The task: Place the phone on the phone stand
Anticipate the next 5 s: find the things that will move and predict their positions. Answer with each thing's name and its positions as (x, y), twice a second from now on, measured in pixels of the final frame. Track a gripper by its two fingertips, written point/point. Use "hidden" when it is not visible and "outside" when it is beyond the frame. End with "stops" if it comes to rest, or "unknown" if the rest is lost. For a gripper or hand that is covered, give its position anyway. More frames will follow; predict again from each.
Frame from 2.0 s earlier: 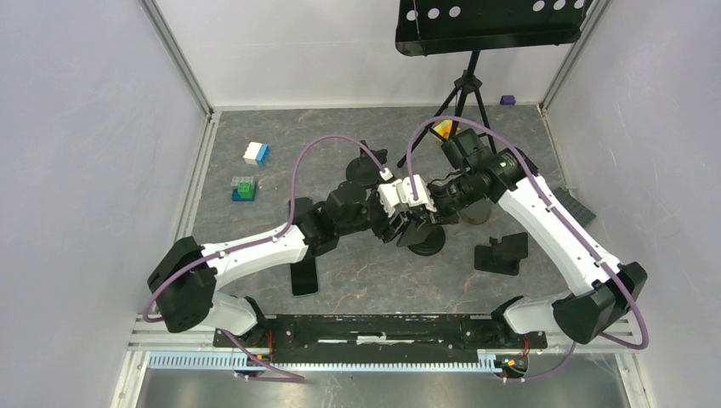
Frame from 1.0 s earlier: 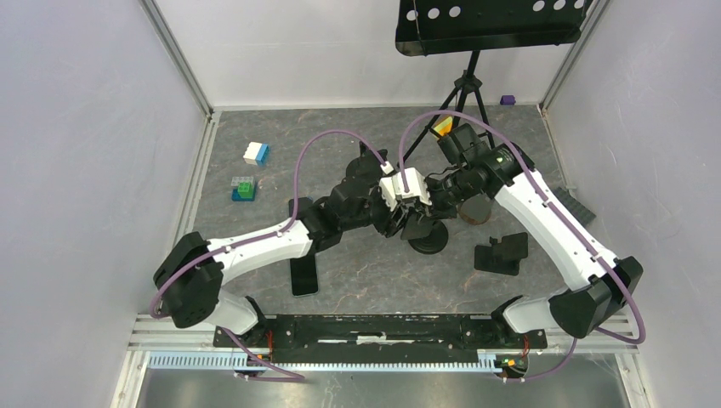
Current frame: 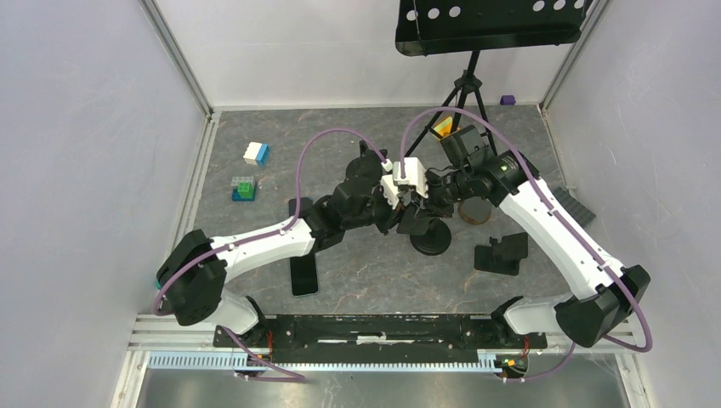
black round-base phone stand: (426, 231) (426, 230) (429, 227) (435, 224) (438, 225) (441, 227) (446, 230) (447, 231) (447, 231) (443, 232) (422, 230)
left gripper: (386, 234)/(406, 213) (387, 233)/(406, 212) (390, 229)/(407, 209) (392, 229)/(408, 208) (395, 233)/(414, 214) (402, 230)/(424, 215) (411, 220)/(431, 206) (414, 212)/(432, 198) (413, 211)/(432, 195) (409, 213)/(426, 196) (391, 223)/(411, 205)
right gripper: (409, 211)/(424, 218) (411, 210)/(425, 216) (414, 205)/(429, 212) (421, 202)/(437, 210) (425, 211)/(441, 218) (434, 224)/(449, 231) (444, 230)/(458, 237) (445, 231)/(460, 238) (445, 231)/(459, 238) (438, 228)/(453, 236) (416, 210)/(429, 219)

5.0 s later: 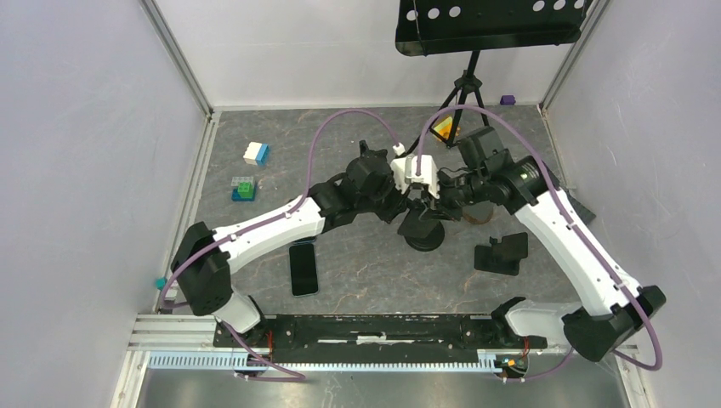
right gripper: (416, 210)/(429, 219) (393, 217)/(407, 225) (393, 216)/(408, 222) (393, 216)/(408, 222) (394, 215)/(409, 222) (394, 215)/(409, 222) (396, 212)/(411, 219) (400, 204)/(415, 212) (401, 200)/(416, 208) (403, 198)/(418, 206) (406, 196)/(421, 204)

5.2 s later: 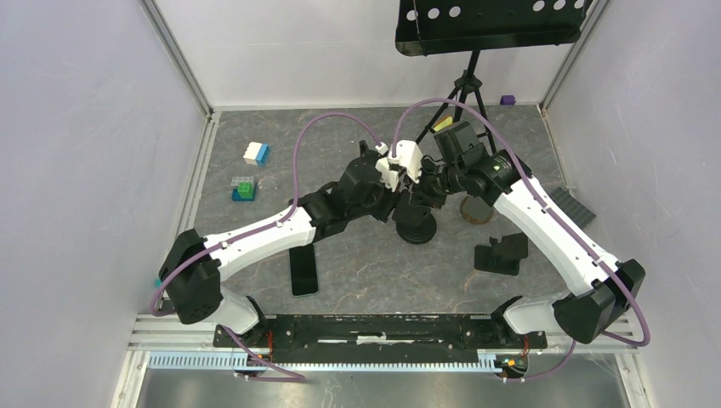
black round-base phone stand: (415, 220) (415, 219) (415, 218) (416, 216) (420, 216) (424, 218) (425, 217) (436, 206) (440, 199) (435, 197) (420, 183)
left gripper: (385, 222)/(402, 202) (385, 222)/(402, 201) (385, 221)/(402, 200) (385, 221)/(402, 200) (386, 221)/(404, 200) (386, 223)/(406, 202) (386, 223)/(407, 202) (388, 238)/(412, 224) (384, 240)/(411, 229) (372, 222)/(398, 210) (361, 214)/(388, 198)
right gripper: (407, 195)/(422, 204) (407, 193)/(423, 203) (408, 191)/(425, 201) (409, 189)/(426, 200) (412, 190)/(429, 200) (415, 192)/(432, 203) (417, 193)/(434, 204) (425, 183)/(442, 195) (427, 178)/(444, 189) (420, 177)/(437, 187) (407, 163)/(425, 172)

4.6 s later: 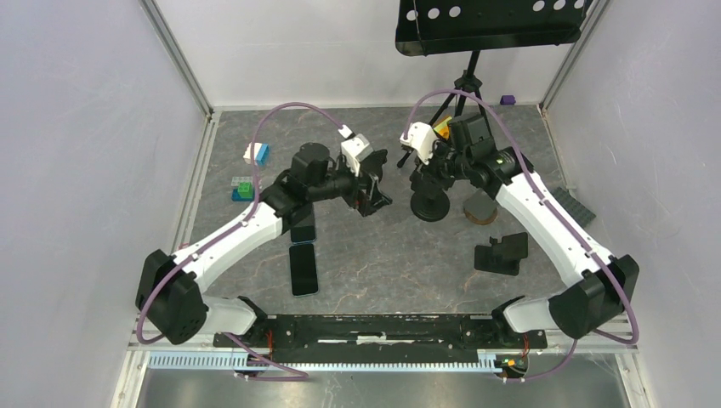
black round-base phone stand: (429, 195) (417, 180) (413, 172) stops
left gripper: (365, 215)/(392, 201) (359, 214)/(386, 197) (356, 213)/(383, 195) (354, 214)/(382, 196) (353, 214)/(381, 195) (348, 210)/(373, 191) (341, 202)/(363, 180) (325, 207)/(345, 182) (311, 228)/(330, 203) (309, 239)/(328, 214) (309, 239)/(328, 214)
right gripper: (416, 175)/(433, 185) (405, 160)/(423, 168) (402, 152)/(420, 160) (402, 150)/(420, 158) (402, 146)/(421, 155) (402, 145)/(424, 157) (411, 163)/(434, 177) (422, 198)/(445, 212) (442, 204)/(463, 224) (473, 186)/(488, 212) (490, 183)/(498, 203)

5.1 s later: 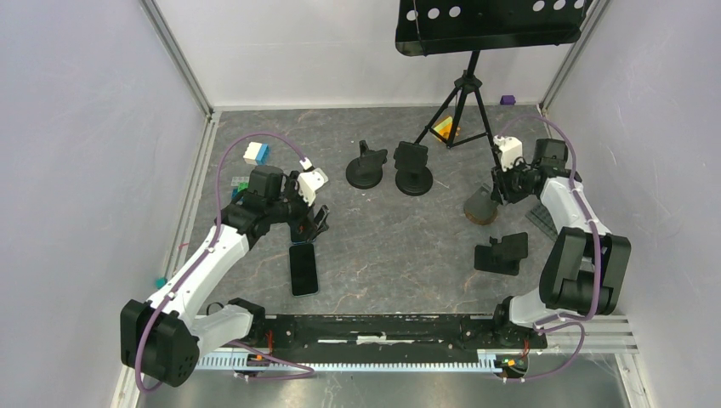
phone stand with wooden base: (482, 205) (481, 201) (481, 202) (470, 209) (456, 217) (445, 219) (434, 220) (429, 221) (425, 227) (413, 230) (397, 229)
left gripper: (309, 239)/(328, 214) (309, 239)/(328, 214) (309, 239)/(328, 214) (309, 239)/(328, 214) (309, 239)/(328, 214) (336, 243)/(357, 223) (364, 246)/(387, 232) (375, 245)/(399, 231) (330, 229)/(348, 209) (304, 221)/(321, 204) (296, 222)/(316, 215)
right gripper: (493, 184)/(499, 202) (497, 190)/(500, 197) (499, 193)/(502, 198) (488, 203)/(495, 208) (475, 215)/(486, 219) (468, 216)/(482, 222) (461, 217)/(478, 224) (453, 214)/(474, 222) (433, 230)/(452, 238) (413, 238)/(432, 246) (394, 238)/(413, 246)

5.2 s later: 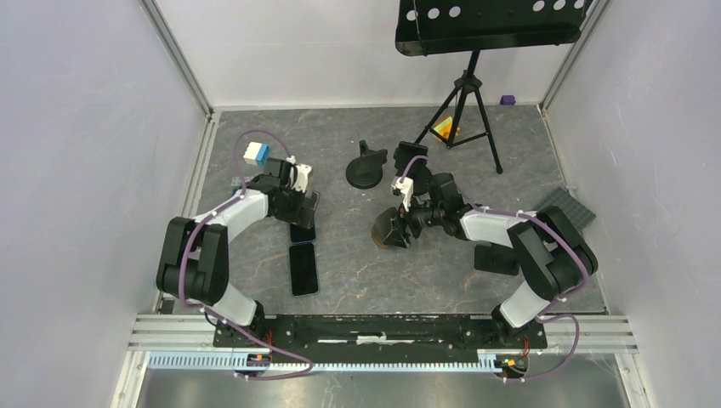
black phone with blue edge: (302, 220) (301, 220) (299, 220) (298, 221) (299, 221) (302, 221) (314, 223) (323, 225) (321, 228) stops
left gripper: (293, 222)/(314, 220) (291, 221)/(314, 220) (290, 221)/(313, 220) (288, 220)/(312, 221) (288, 218)/(313, 221) (291, 214)/(314, 223) (304, 218)/(324, 229) (314, 223)/(331, 234) stops
right gripper: (385, 238)/(404, 246) (390, 237)/(409, 244) (395, 235)/(414, 243) (399, 234)/(419, 242) (402, 233)/(422, 241) (402, 233)/(422, 241) (402, 235)/(423, 242) (401, 235)/(422, 242) (395, 225)/(415, 233) (388, 216)/(408, 226) (375, 219)/(398, 228)

